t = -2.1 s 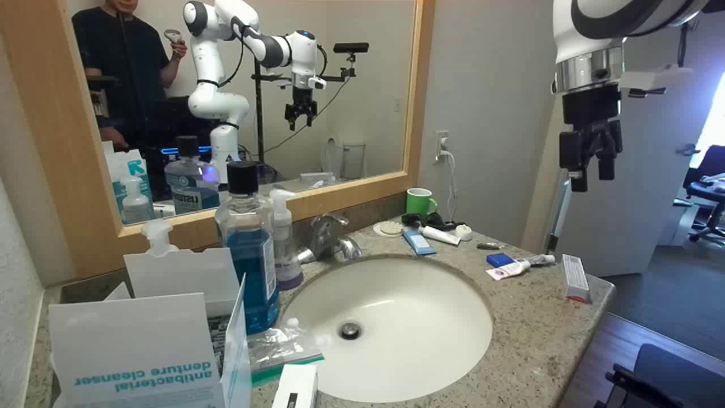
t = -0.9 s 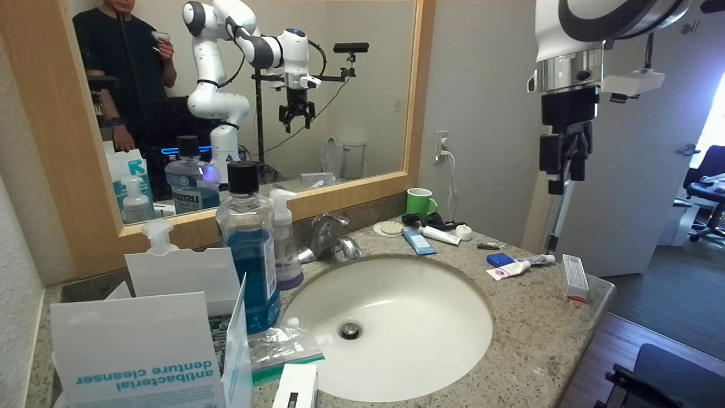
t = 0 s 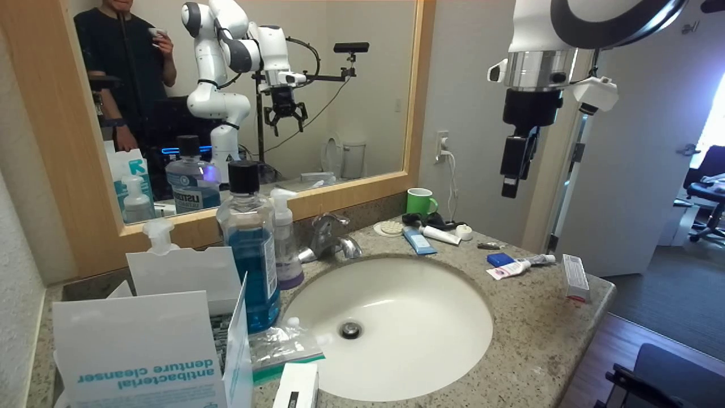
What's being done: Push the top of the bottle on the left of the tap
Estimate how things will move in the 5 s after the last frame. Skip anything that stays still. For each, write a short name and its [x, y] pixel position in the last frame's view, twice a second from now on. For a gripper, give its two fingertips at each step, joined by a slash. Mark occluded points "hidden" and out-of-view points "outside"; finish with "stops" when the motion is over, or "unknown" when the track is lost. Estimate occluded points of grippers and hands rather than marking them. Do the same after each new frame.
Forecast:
gripper: [519, 178]/[509, 195] [518, 178]/[509, 195] [481, 178]/[473, 195] [444, 172]/[437, 190] [423, 157]/[416, 173] [406, 148]/[398, 161] [407, 149]/[398, 162] [393, 156]/[384, 169] [362, 160]/[357, 165] [330, 161]/[330, 161] [302, 153]/[301, 153]

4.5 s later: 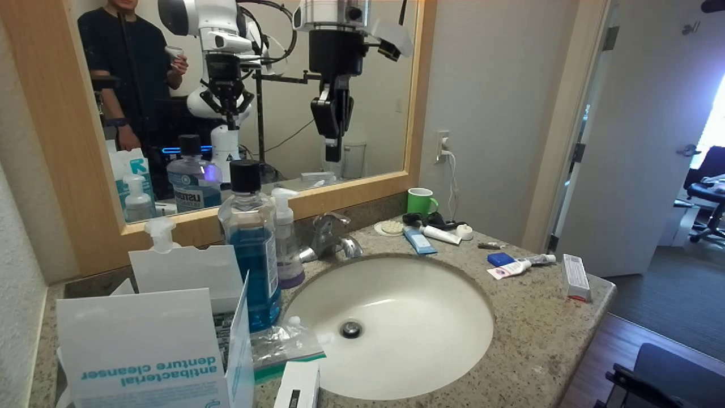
gripper: [332, 161]/[332, 161] [304, 153]/[303, 154] [297, 152]/[296, 152] [297, 162]/[296, 163] [291, 171]/[290, 171] [283, 176]/[283, 177] [281, 179]/[280, 180] [282, 184]/[281, 185] stops

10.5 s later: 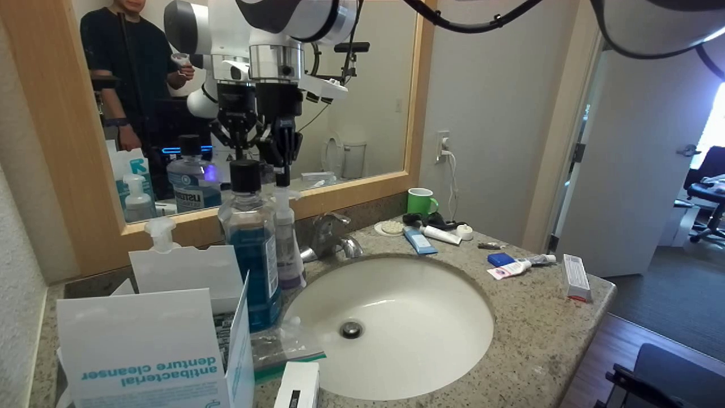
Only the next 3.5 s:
gripper: [283, 186]/[282, 186] [287, 177]/[286, 177] [305, 163]/[305, 163] [333, 177]/[333, 177] [369, 188]/[369, 188] [382, 185]/[382, 187] [382, 187]/[382, 188] [414, 165]/[419, 173]

